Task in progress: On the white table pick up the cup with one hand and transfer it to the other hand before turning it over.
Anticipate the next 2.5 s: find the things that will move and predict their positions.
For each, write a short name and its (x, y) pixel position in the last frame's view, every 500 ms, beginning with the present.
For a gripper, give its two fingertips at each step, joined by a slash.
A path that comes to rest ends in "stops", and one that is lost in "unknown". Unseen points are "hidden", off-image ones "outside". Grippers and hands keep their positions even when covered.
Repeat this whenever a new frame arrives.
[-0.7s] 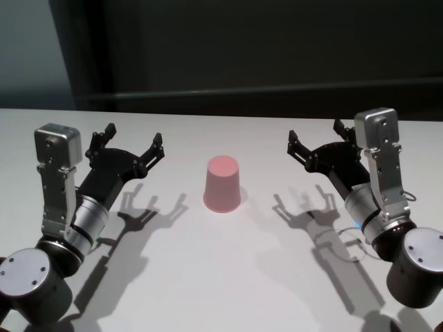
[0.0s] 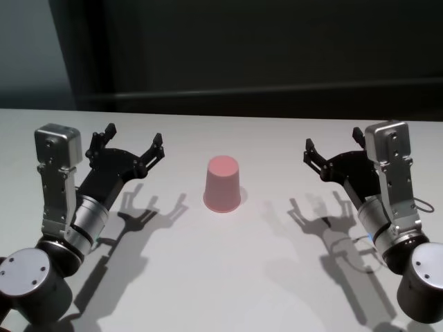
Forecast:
robot's right gripper: (307, 142)/(351, 132) (299, 152)/(342, 141) (294, 157)/(337, 146) (297, 159)/(339, 150) (295, 160)/(337, 150) (293, 159)/(335, 149)

